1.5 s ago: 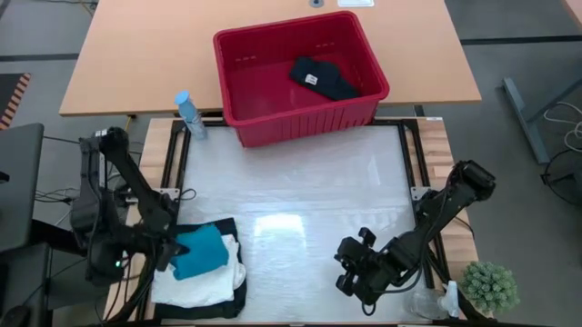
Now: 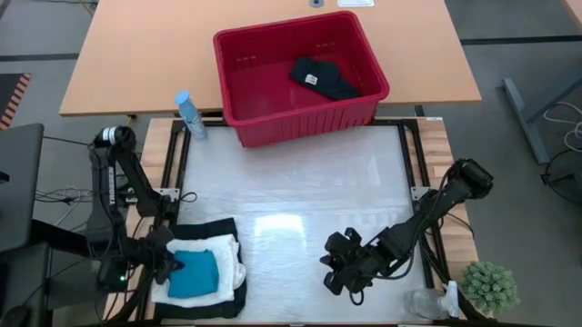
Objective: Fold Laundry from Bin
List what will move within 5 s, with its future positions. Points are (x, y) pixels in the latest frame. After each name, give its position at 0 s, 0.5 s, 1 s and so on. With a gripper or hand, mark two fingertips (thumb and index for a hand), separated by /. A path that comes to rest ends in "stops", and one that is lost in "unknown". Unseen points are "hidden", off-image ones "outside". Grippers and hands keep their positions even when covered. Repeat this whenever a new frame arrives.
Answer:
robot's left gripper: (183, 262)/(185, 266) (179, 256)/(183, 262) (177, 251)/(179, 260) (171, 250)/(171, 256) (186, 259)/(184, 262) (201, 277)/(201, 277) (209, 272)/(209, 272) (201, 274)/(201, 274) (191, 186)/(190, 186) (161, 125)/(160, 125) (120, 78)/(120, 79)
robot's right gripper: (321, 260)/(321, 260) (321, 260)/(321, 259) (321, 260)/(321, 259) (318, 259)/(319, 258) (318, 257)/(318, 256) (318, 255)/(318, 254) (318, 257)/(319, 256) (318, 256)/(318, 255) (287, 230)/(288, 229) (276, 105)/(277, 104) (335, 50)/(336, 50)

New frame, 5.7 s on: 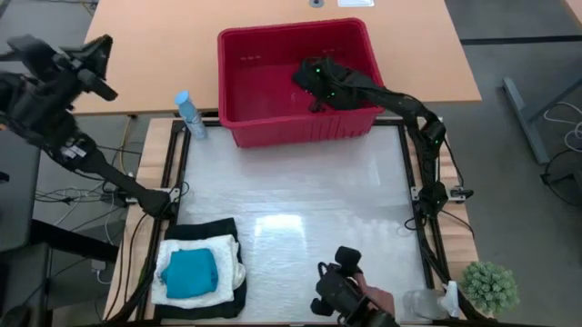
hand on the left: outside outside outside outside outside outside outside (218, 306)/(221, 279) (248, 298)/(261, 263) (259, 291)/(263, 263) (270, 285)/(264, 264)
hand on the right: (338, 300)/(356, 273) (344, 291)/(364, 265) (347, 285)/(368, 261) (346, 285)/(366, 261) (347, 284)/(368, 259) (348, 283)/(369, 258) (348, 283)/(370, 258) (350, 284)/(373, 260) (352, 283)/(376, 259) (349, 278)/(372, 255) (345, 273)/(368, 251)
robot's left gripper: (110, 36)/(111, 36) (81, 68)/(81, 68) (148, 112)/(148, 112) (174, 113)/(174, 113) (159, 114)/(159, 114) outside outside (272, 7)/(272, 7) (293, 39)/(293, 39) (299, 48)/(299, 48) (293, 67)/(293, 67)
robot's right gripper: (317, 91)/(317, 90) (320, 85)/(320, 84) (325, 82)/(325, 81) (324, 80)/(324, 79) (324, 80)/(324, 80) (325, 80)/(325, 79) (325, 80)/(325, 79) (325, 80)/(325, 79) (332, 67)/(332, 67) (329, 72)/(331, 71) (320, 78)/(324, 75)

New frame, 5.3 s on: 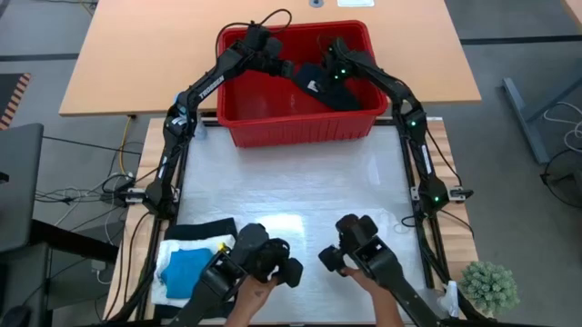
dark navy shorts: (326, 87) (324, 86) (321, 84) (320, 114) (319, 152) (307, 193) (300, 206) (296, 213) stops
hand on the right: (343, 270)/(366, 249) (349, 271)/(370, 247) (354, 271)/(374, 246) outside outside outside outside outside outside outside outside
robot's left gripper: (295, 69)/(295, 69) (299, 73)/(299, 73) (301, 75)/(301, 75) (290, 48)/(290, 48) (258, 36)/(258, 36) (246, 86)/(245, 93) (260, 167)/(264, 177) (260, 206)/(267, 213) (256, 212)/(263, 217) (261, 223)/(266, 227) (273, 226)/(273, 226)
robot's right gripper: (322, 88)/(333, 82) (324, 109)/(334, 102) (330, 86)/(331, 85) (329, 42)/(329, 42) (324, 113)/(324, 112) (317, 186)/(316, 174) (377, 215)/(371, 197) (418, 237)/(407, 213) (398, 254)/(390, 228) (383, 249)/(377, 223) (355, 195)/(361, 172)

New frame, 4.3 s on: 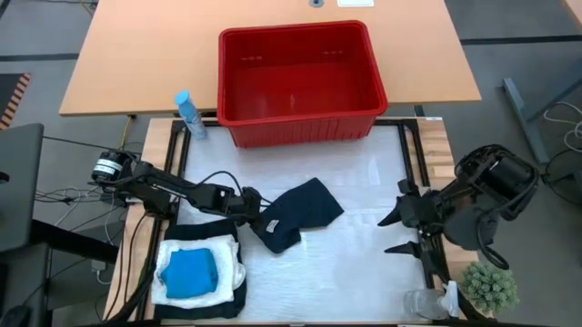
dark navy shorts: (296, 213) (296, 216) (294, 216) (285, 212) (285, 213) (285, 214) (288, 207) (297, 179) (302, 158) (302, 177) (305, 148)
robot's left gripper: (259, 217)/(265, 222) (268, 230)/(269, 230) (263, 217)/(263, 217) (257, 208)/(257, 208) (257, 208)/(257, 208) (256, 211)/(256, 211) (256, 203)/(256, 203) (257, 154)/(257, 155) (251, 141)/(251, 141) (258, 145)/(258, 145) (259, 128)/(259, 128)
robot's right gripper: (387, 252)/(381, 225) (371, 227)/(371, 201) (339, 185)/(342, 163) (302, 185)/(297, 167) (282, 190)/(276, 175) (289, 206)/(282, 195) (301, 194)/(301, 193) (326, 144)/(326, 144) (339, 146)/(339, 146) (348, 161)/(348, 161) (351, 149)/(352, 149)

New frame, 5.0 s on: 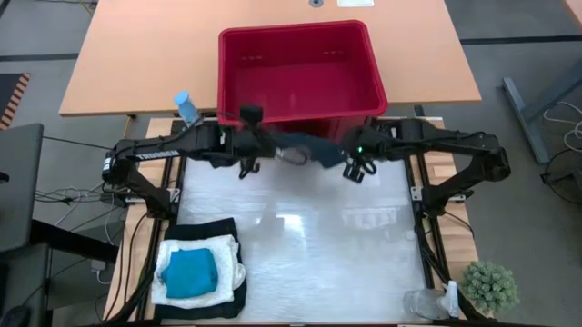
dark navy shorts: (305, 148) (298, 214) (300, 223) (293, 205) (284, 194) (283, 193) (283, 193) (283, 193) (285, 193) (298, 202) (313, 214)
robot's left gripper: (259, 128)/(259, 128) (247, 214)/(247, 214) (252, 238)/(252, 238) (251, 213)/(251, 213) (247, 186)/(249, 191) (246, 176)/(249, 182) (257, 175)/(261, 180) (257, 171)/(260, 177) (257, 172)/(260, 177) (257, 170)/(260, 176) (275, 184)/(278, 189)
robot's right gripper: (351, 149)/(352, 149) (332, 231)/(332, 230) (334, 228)/(334, 227) (320, 182)/(321, 181) (319, 186)/(321, 172) (296, 221)/(294, 204) (298, 184)/(298, 167) (306, 176)/(308, 163) (313, 183)/(314, 176) (335, 185)/(335, 184) (345, 214)/(345, 213)

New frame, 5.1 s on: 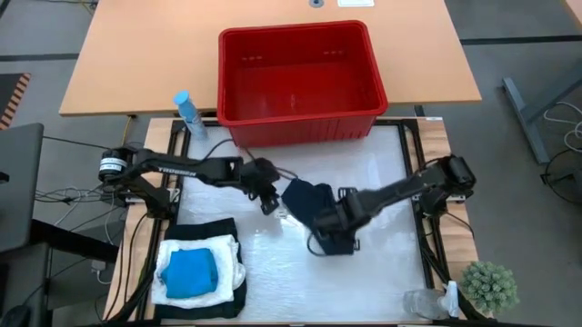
dark navy shorts: (316, 216) (329, 236) (336, 242) (337, 242) (337, 242) (337, 243) (337, 244) (337, 245) (337, 245) (334, 243) (331, 240)
robot's left gripper: (278, 189)/(280, 194) (292, 178)/(295, 183) (294, 204)/(295, 210) (295, 220)/(297, 225) (294, 213)/(296, 218) (294, 207)/(297, 211) (311, 184)/(314, 189) (319, 211)/(320, 215) (303, 236)/(303, 241) (289, 241)/(290, 247) (290, 241)/(291, 246)
robot's right gripper: (346, 219)/(346, 219) (356, 249)/(357, 246) (364, 241)/(367, 227) (328, 204)/(333, 191) (330, 214)/(331, 206) (320, 236)/(318, 227) (322, 242)/(319, 233) (325, 251)/(321, 242) (329, 221)/(328, 211) (318, 205)/(318, 197) (315, 216)/(315, 210)

